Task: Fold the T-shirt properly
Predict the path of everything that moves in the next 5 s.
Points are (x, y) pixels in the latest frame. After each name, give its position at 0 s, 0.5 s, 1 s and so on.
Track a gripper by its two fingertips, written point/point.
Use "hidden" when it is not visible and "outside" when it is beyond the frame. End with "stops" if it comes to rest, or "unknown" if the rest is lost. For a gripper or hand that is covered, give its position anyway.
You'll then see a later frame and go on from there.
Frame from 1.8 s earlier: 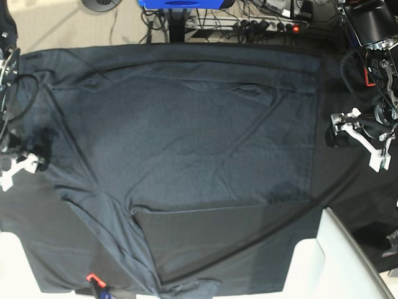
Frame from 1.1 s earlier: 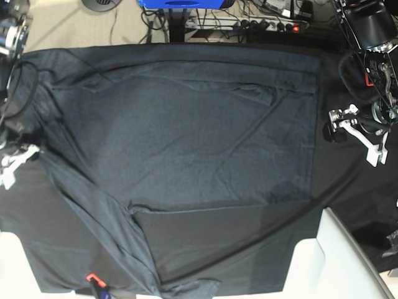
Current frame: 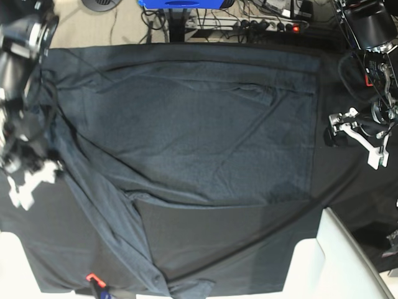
robot's left gripper: (359, 139)/(329, 144) (360, 135)/(331, 140) (361, 137)/(331, 142) (362, 148)/(332, 153) (358, 151)/(327, 155) (355, 143)/(325, 149) (344, 163)/(314, 169) (316, 159)/(302, 162) (312, 154)/(311, 154) (319, 141)/(318, 141) (352, 162)/(327, 167)
robot's right gripper: (60, 173)/(42, 170) (73, 174)/(56, 170) (67, 174)/(67, 174) (52, 189)/(51, 189) (70, 175)/(53, 170) (60, 174)/(59, 174) (58, 186)/(57, 185) (55, 187)/(55, 187) stops

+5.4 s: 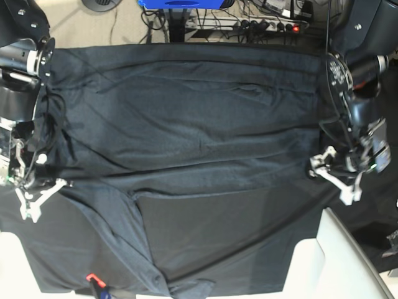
dark blue long-sleeved T-shirt: (169, 129) (169, 129) (169, 130) (170, 134) (170, 137) (170, 133) (166, 127) (163, 120) (162, 114) stops
robot's left gripper: (330, 169)/(309, 176) (319, 172)/(304, 177) (311, 186)/(310, 186) (314, 216)/(314, 217) (321, 214)/(320, 214) (326, 194)/(326, 194) (318, 177)/(317, 177) (325, 148)/(325, 148) (324, 142)/(324, 142) (326, 140)/(326, 140) (328, 137)/(327, 137)
robot's right gripper: (55, 188)/(54, 188) (55, 188)/(54, 187) (55, 188)/(54, 188) (52, 200)/(52, 200) (48, 214)/(47, 214) (50, 203)/(49, 202) (52, 180)/(52, 180) (39, 163)/(38, 163) (36, 141)/(35, 141) (39, 123)/(39, 123) (46, 117)/(46, 117)

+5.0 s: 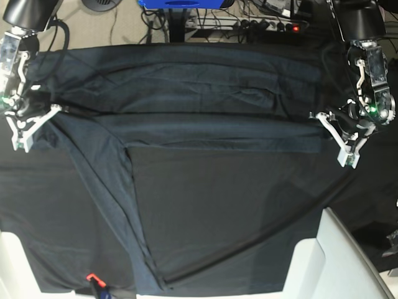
robot's left gripper: (328, 137)/(327, 137) (327, 133)/(326, 133) (324, 123)/(323, 123) (324, 121)/(323, 121) (321, 115)/(320, 115) (322, 117)/(321, 116) (338, 140)/(311, 136) (315, 131)/(315, 131) (317, 132)/(317, 132) (349, 123)/(349, 123) (360, 112)/(360, 112)
robot's right gripper: (46, 117)/(46, 117) (37, 113)/(37, 113) (36, 112)/(36, 112) (37, 108)/(37, 107) (37, 108)/(36, 108) (41, 113)/(24, 107) (42, 140)/(31, 137) (31, 139)/(31, 139) (25, 137)/(24, 137) (68, 185)/(57, 184) (93, 189)/(72, 185)

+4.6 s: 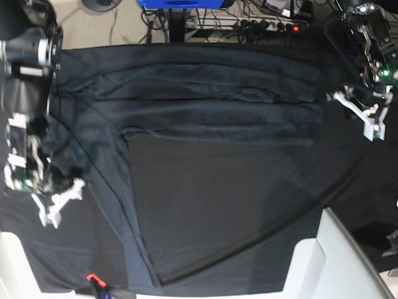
dark blue long-sleeved T-shirt: (163, 107) (163, 107) (163, 106) (165, 104) (166, 101) (166, 100) (166, 100) (166, 100) (167, 98) (168, 97) (170, 95)
robot's left gripper: (349, 119)/(349, 119) (360, 112)/(360, 112) (356, 108)/(356, 108) (357, 113)/(357, 113) (358, 110)/(358, 110) (356, 113)/(356, 113) (352, 108)/(352, 108) (365, 73)/(365, 73) (362, 72)/(362, 72) (362, 73)/(362, 73) (358, 74)/(358, 74)
robot's right gripper: (79, 191)/(61, 189) (94, 192)/(73, 188) (91, 184)/(90, 184) (108, 158)/(107, 158) (120, 115)/(119, 115) (125, 96)/(123, 96) (132, 179)/(112, 179) (128, 189)/(110, 185) (122, 187)/(106, 184) (140, 178)/(139, 178) (227, 112)/(227, 112)

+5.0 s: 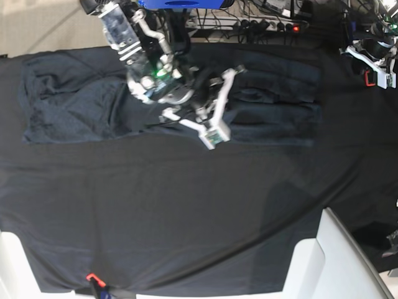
dark blue long-sleeved T-shirt: (170, 95) (170, 95) (170, 95) (172, 95) (179, 95) (186, 95) (186, 95) (182, 94) (177, 94) (171, 94) (166, 94)
robot's left gripper: (358, 74)/(358, 74) (359, 74)/(359, 74) (359, 75)/(359, 75) (366, 96)/(342, 101) (313, 114)/(290, 115) (298, 109)/(297, 109) (345, 114)/(344, 114) (309, 124)/(308, 124) (242, 122)/(240, 121) (203, 118)/(202, 118) (200, 118)/(199, 117)
robot's right gripper: (227, 112)/(227, 112) (251, 97)/(250, 97) (254, 82)/(235, 102) (217, 98)/(191, 114) (214, 88)/(189, 104) (213, 88)/(188, 104) (203, 91)/(177, 104) (197, 95)/(171, 107) (172, 111)/(145, 119) (159, 117)/(132, 124) (160, 117)/(132, 124)

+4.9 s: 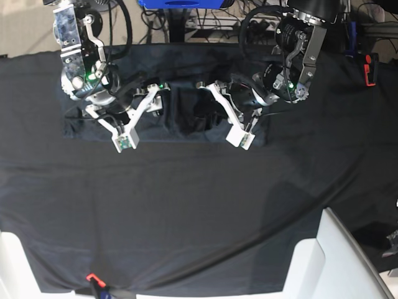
robot's left gripper: (200, 118)/(198, 117) (190, 116)/(177, 110) (167, 113)/(146, 95) (299, 128)/(299, 128) (372, 103)/(372, 103) (366, 85)/(366, 85) (366, 85)/(366, 85) (365, 85)/(365, 85) (362, 77)/(362, 77) (362, 82)/(362, 82) (361, 83)/(361, 83)
robot's right gripper: (160, 117)/(132, 124) (160, 117)/(132, 124) (148, 125)/(120, 130) (187, 122)/(169, 131) (223, 93)/(222, 93) (208, 112)/(208, 112) (174, 133)/(174, 133) (190, 122)/(190, 123) (203, 138)/(203, 138) (166, 144)/(165, 144) (171, 128)/(170, 129)

